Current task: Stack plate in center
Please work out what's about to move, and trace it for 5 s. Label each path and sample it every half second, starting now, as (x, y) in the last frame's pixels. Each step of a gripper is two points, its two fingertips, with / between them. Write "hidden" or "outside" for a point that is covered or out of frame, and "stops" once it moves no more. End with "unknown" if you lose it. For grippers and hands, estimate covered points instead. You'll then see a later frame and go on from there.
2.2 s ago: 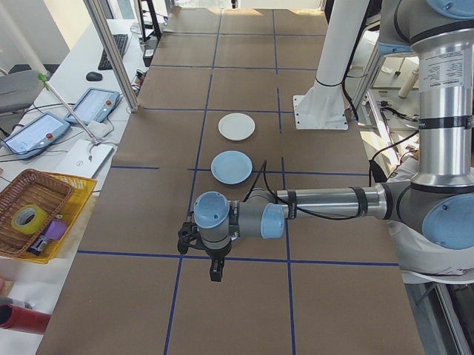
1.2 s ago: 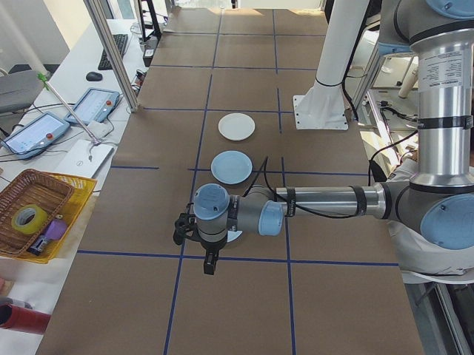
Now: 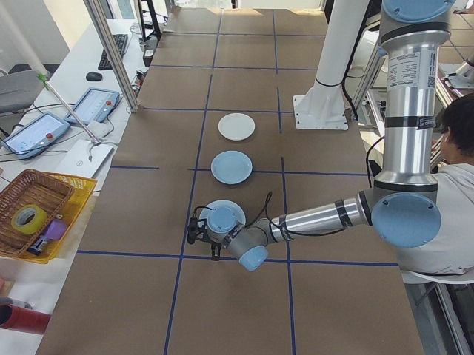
light blue plate: (223, 220) (223, 220) (223, 220) (222, 205) (221, 186) (221, 170) (225, 168) (230, 167) stops
gripper: (213, 260)/(218, 260) (214, 258)/(220, 258) (216, 256)/(221, 256) (218, 238)/(223, 238) (220, 218)/(224, 218) (222, 199)/(226, 199) (226, 190)/(230, 190) (231, 182)/(235, 182) (234, 170)/(238, 170) (237, 157)/(241, 157) (240, 145)/(244, 145)

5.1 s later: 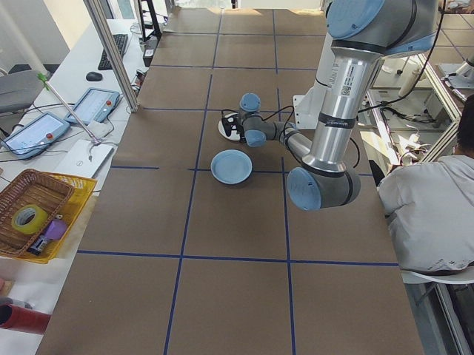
white plate: (236, 126) (237, 126) (237, 127) (235, 139) (232, 151) (230, 162) stops
gripper: (241, 141)/(245, 141) (241, 141)/(246, 141) (241, 143)/(245, 143) (236, 156)/(241, 156) (231, 169)/(236, 169) (227, 181)/(232, 181) (228, 184)/(232, 184) (228, 187)/(233, 187) (209, 215)/(215, 215) (198, 242)/(205, 242) (204, 266)/(211, 267)

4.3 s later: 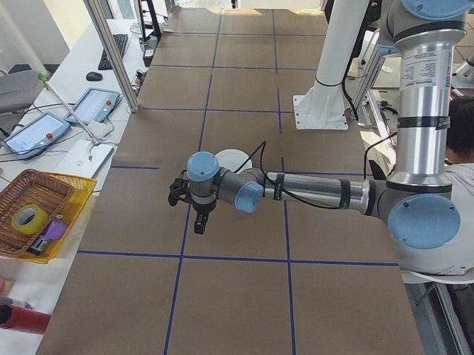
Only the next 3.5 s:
gripper: (196, 233)/(203, 234) (201, 258)/(209, 258) (205, 273)/(213, 274) (206, 275)/(214, 276) stops

